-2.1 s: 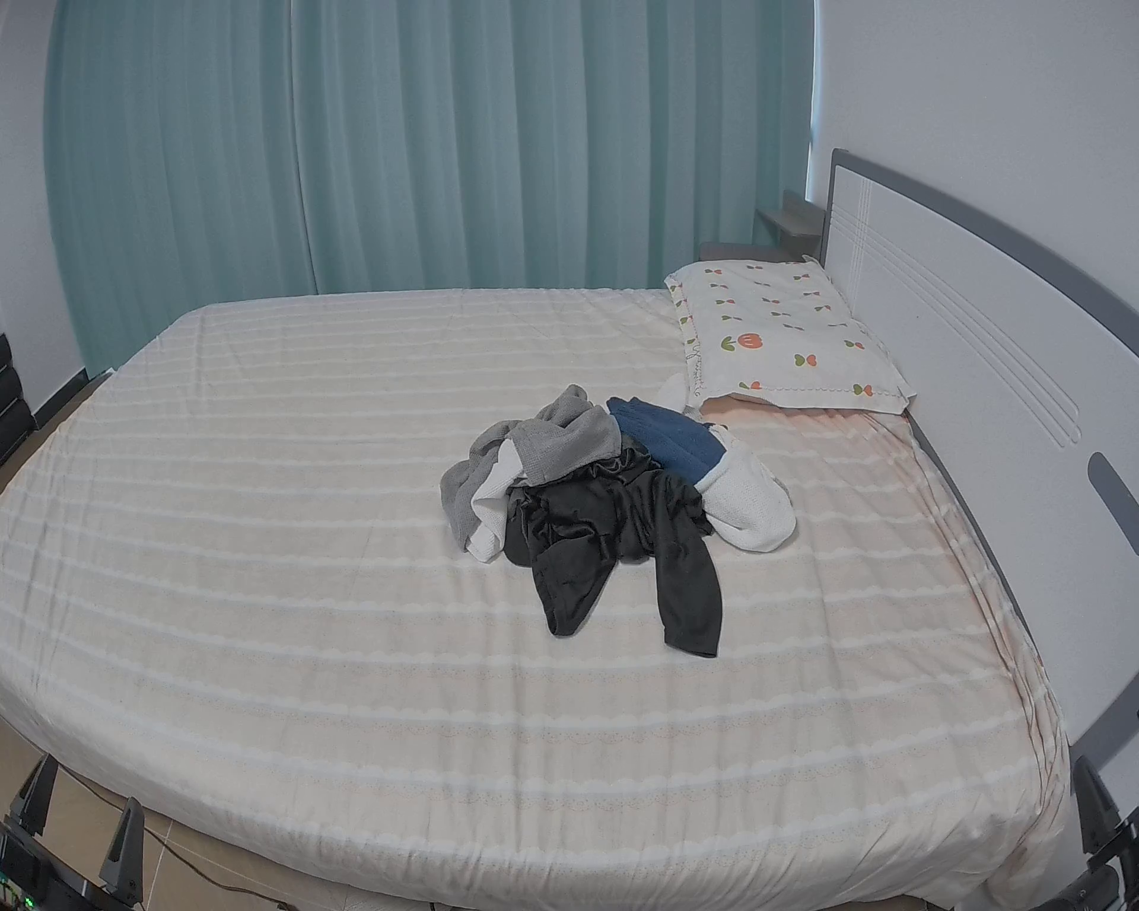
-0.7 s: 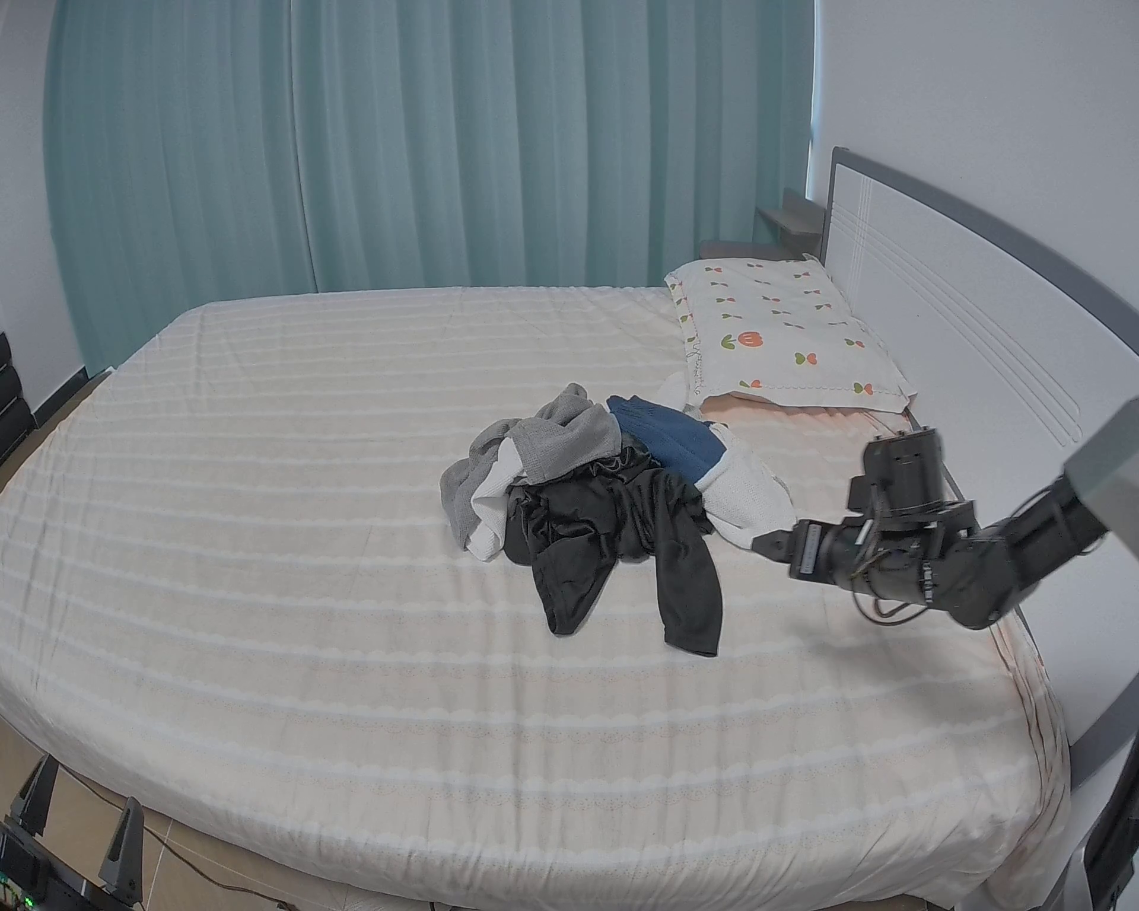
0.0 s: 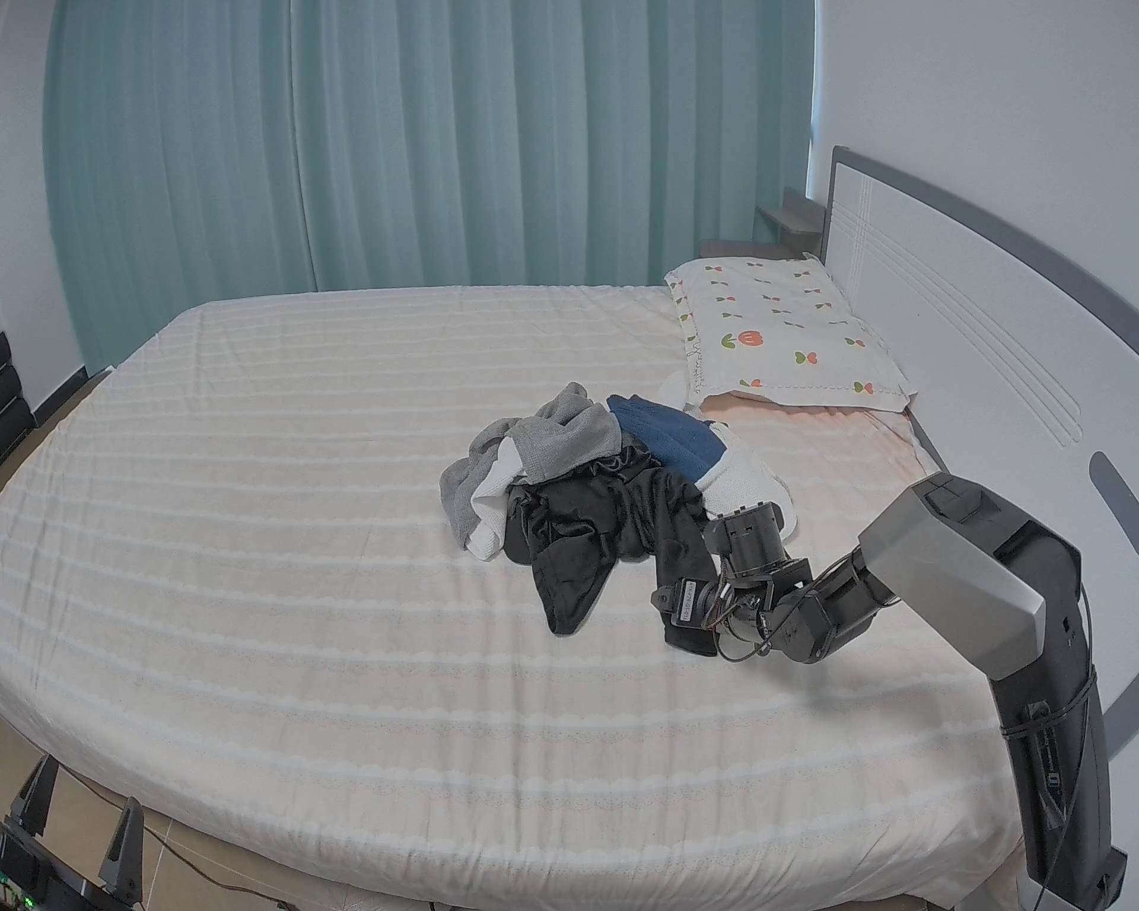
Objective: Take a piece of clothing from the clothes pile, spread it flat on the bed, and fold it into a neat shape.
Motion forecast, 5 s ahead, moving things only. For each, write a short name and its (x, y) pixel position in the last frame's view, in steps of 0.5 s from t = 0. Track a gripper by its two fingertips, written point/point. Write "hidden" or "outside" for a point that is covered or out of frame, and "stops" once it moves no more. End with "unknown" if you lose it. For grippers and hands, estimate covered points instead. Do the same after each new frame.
black T-shirt: (628, 543) (628, 543) (630, 540) (643, 554) (679, 599) (684, 604) (690, 609) (695, 615) (693, 617) (692, 613) (692, 607)
robot's left gripper: (54, 757)/(133, 800) (54, 757)/(133, 799) (54, 757)/(132, 799) (19, 722)/(87, 765) (71, 627)/(141, 686) (279, 651)/(370, 702) (435, 643)/(537, 659) (521, 633)/(617, 641) (541, 643)/(631, 651) (533, 649)/(627, 657) (570, 648)/(662, 648)
robot's right gripper: (660, 588)/(731, 598) (677, 597)/(698, 600) (695, 576)/(701, 578) (737, 557)/(743, 559) (759, 506)/(765, 508) (737, 502)/(743, 504) (742, 503)/(748, 504) (767, 500)/(772, 501) (763, 495)/(769, 497) (758, 489)/(763, 491) (764, 471)/(769, 473)

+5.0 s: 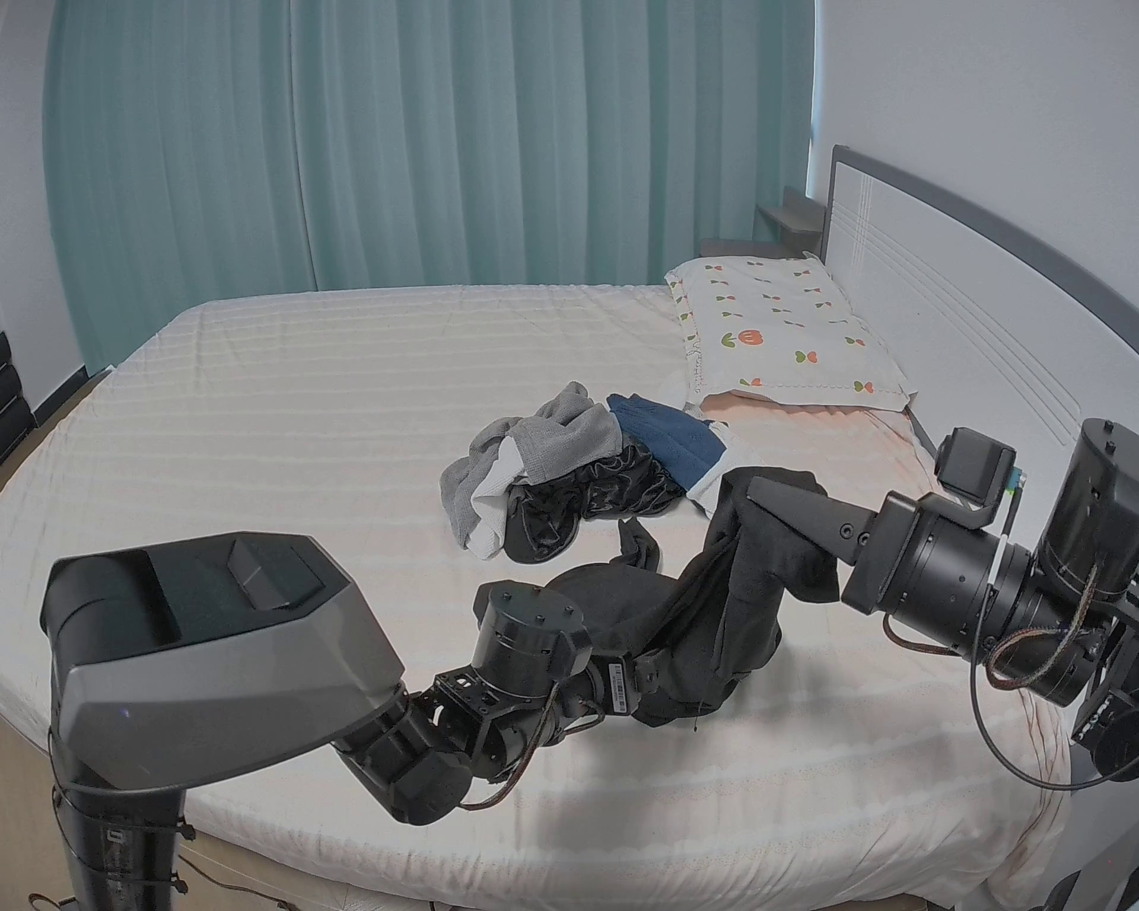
black T-shirt: (692, 607) (710, 589) (722, 586) (726, 607) (684, 644) (654, 659) (644, 657) (643, 641) (649, 642) (655, 643) (662, 644)
robot's left gripper: (570, 648)/(662, 648) (541, 618)/(626, 603) (541, 622)/(620, 606) (556, 623)/(562, 621) (476, 620)/(482, 617) (432, 618)/(437, 613) stops
robot's right gripper: (764, 471)/(769, 473) (819, 410)/(823, 414) (833, 400)/(836, 405) (843, 440)/(846, 444) (844, 499)/(848, 503) (863, 530)/(867, 535) (855, 548)/(858, 553) (853, 552)/(856, 556) (853, 552)/(856, 557) (852, 545)/(855, 550) (852, 523)/(855, 528)

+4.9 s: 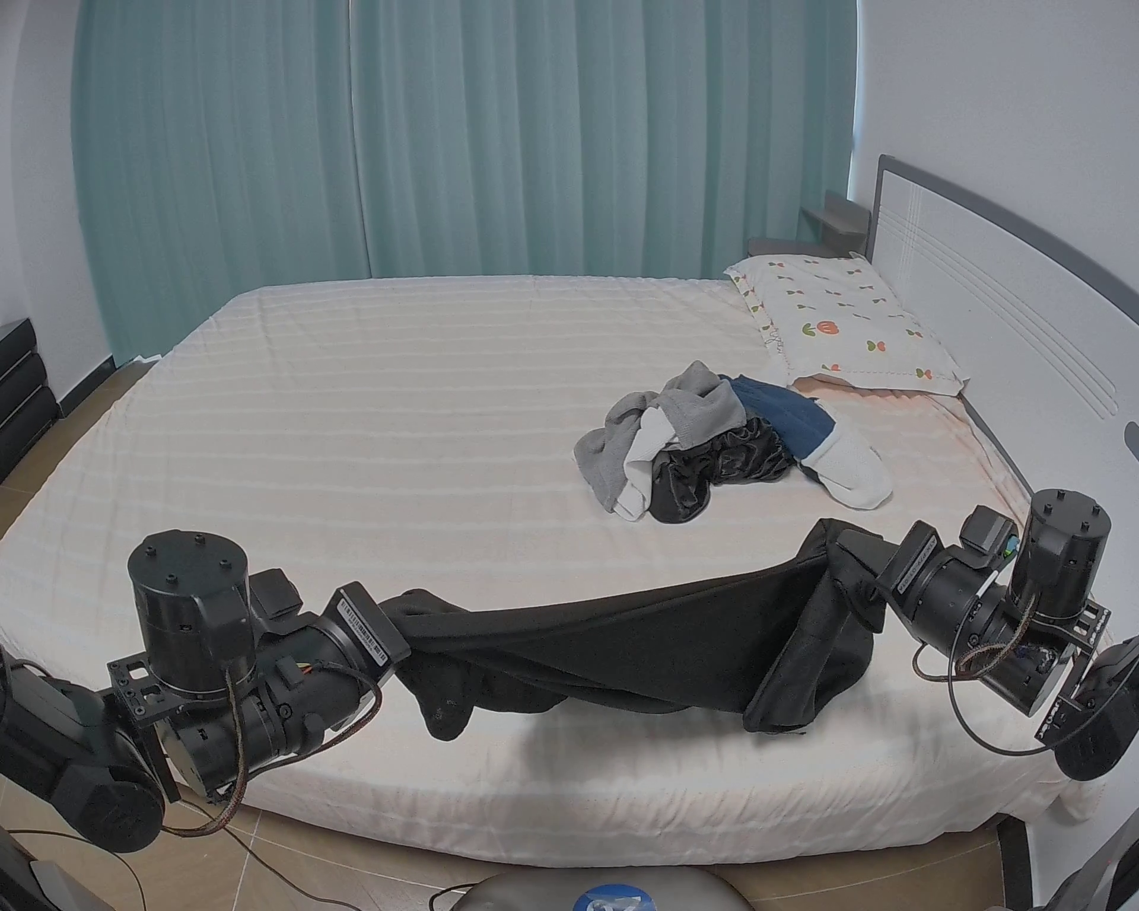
black T-shirt: (660, 644) (667, 644) (673, 644) (677, 643) (681, 651) (676, 621) (670, 581) (663, 542) (654, 501) (647, 547) (651, 597)
robot's left gripper: (429, 616)/(434, 611) (424, 611)/(429, 606) (419, 611)/(424, 607) (413, 612)/(418, 607) (416, 616)/(421, 611) (432, 632)/(437, 627) (422, 622)/(427, 618) (385, 523)/(390, 517) (374, 435)/(379, 429) (430, 444)/(434, 439) (465, 480)/(469, 475)
robot's right gripper: (849, 528)/(853, 533) (855, 504)/(859, 510) (855, 504)/(858, 509) (856, 500)/(859, 505) (858, 499)/(861, 504) (864, 505)/(867, 510) (886, 474)/(889, 479) (953, 317)/(955, 324) (933, 228)/(937, 235) (864, 289)/(868, 294) (831, 361)/(835, 366)

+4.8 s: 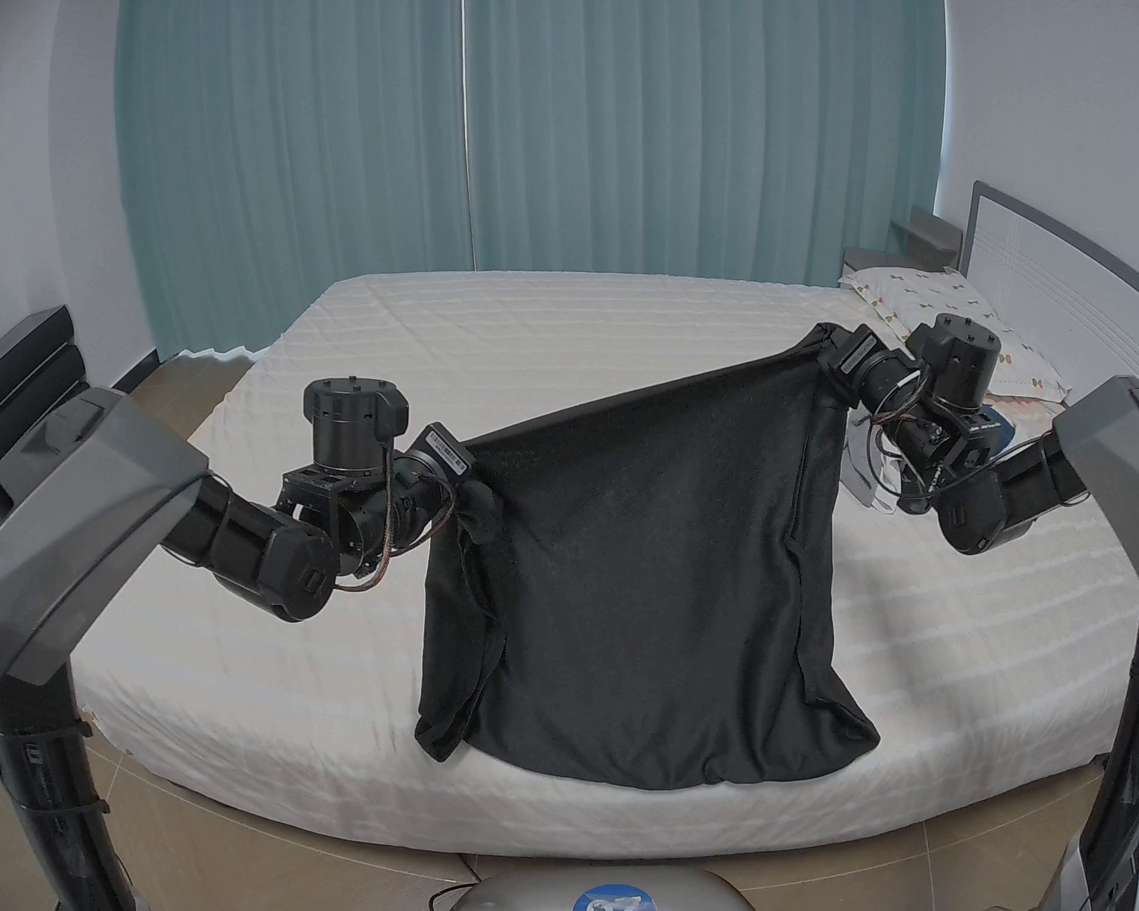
black T-shirt: (651, 582) (650, 620) (648, 657) (648, 673) (648, 673) (648, 673) (650, 668) (655, 658) stops
robot's left gripper: (452, 464)/(456, 459) (482, 503)/(486, 499) (458, 568)/(511, 518) (413, 591)/(464, 542) (407, 646)/(458, 590) (405, 660)/(452, 598) (399, 672)/(446, 610) (395, 685)/(446, 628) (394, 686)/(445, 629) (397, 689)/(449, 631) (401, 713)/(453, 655)
robot's right gripper: (849, 330)/(853, 335) (810, 404)/(815, 408) (766, 469)/(818, 503) (790, 511)/(841, 544) (757, 532)/(815, 560) (733, 558)/(797, 580) (792, 547)/(796, 549) (837, 504)/(842, 507) (825, 499)/(876, 529) (838, 610)/(894, 638) (825, 647)/(884, 670)

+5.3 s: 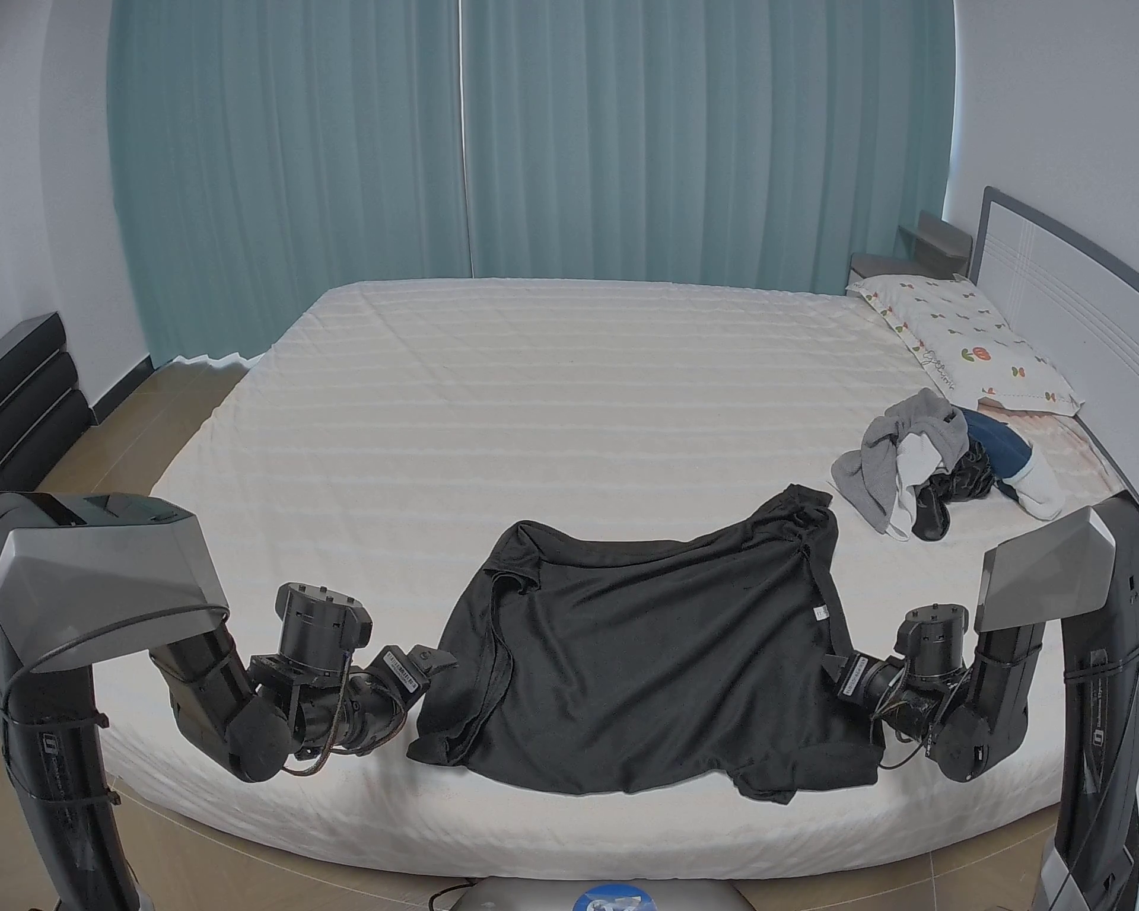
robot's left gripper: (400, 718)/(452, 660) (391, 728)/(449, 677) (388, 737)/(447, 689) (392, 740)/(452, 693) (392, 741)/(453, 694) (396, 743)/(460, 699) (419, 741)/(486, 698) (446, 734)/(454, 730) (413, 774)/(417, 772) (426, 738)/(431, 736) (420, 727)/(424, 725)
robot's right gripper: (831, 651)/(874, 668) (897, 641)/(900, 643) (916, 635)/(921, 637) (857, 647)/(908, 670) (885, 656)/(888, 657) (921, 634)/(923, 636) (919, 633)/(922, 635) (918, 632)/(921, 634) (913, 600)/(915, 602) (879, 590)/(922, 622) (863, 648)/(912, 673)

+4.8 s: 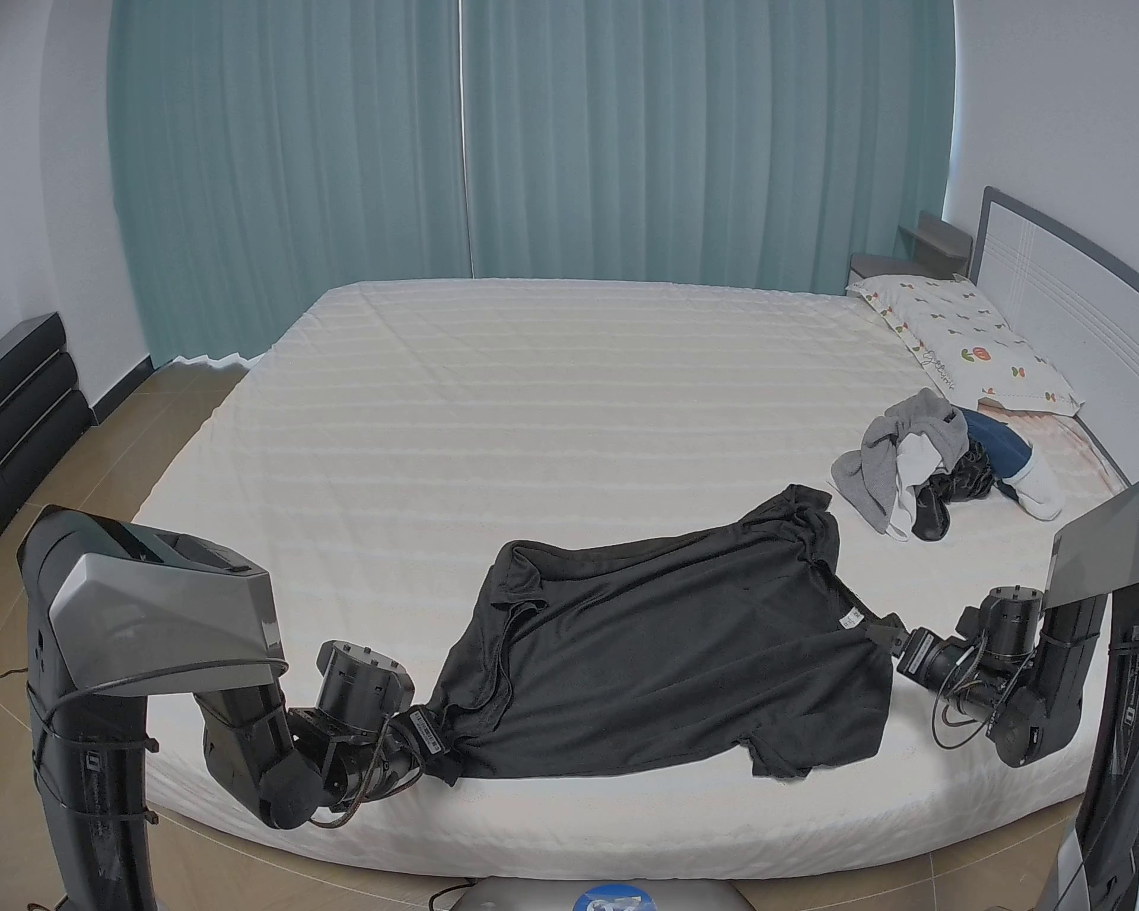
black T-shirt: (675, 649) (675, 648) (675, 646) (679, 625) (682, 610) (683, 610) (683, 610) (683, 610) (684, 621) (678, 654) (666, 678)
robot's left gripper: (424, 737)/(428, 735) (419, 725)/(423, 723) (417, 719)/(421, 717) (407, 676)/(410, 673) (401, 666)/(404, 663) (402, 668)/(405, 665) (402, 669)/(405, 665) (402, 669)/(405, 666) (402, 672)/(405, 669) (394, 719)/(398, 717) (386, 813)/(392, 813)
robot's right gripper: (874, 623)/(919, 653) (853, 664)/(902, 687) (865, 665)/(875, 670) (879, 602)/(881, 604) (874, 581)/(876, 583) (851, 585)/(892, 621) (819, 644)/(867, 667) (795, 676)/(842, 691) (851, 701)/(854, 702) (888, 728)/(891, 728) (913, 764)/(917, 764)

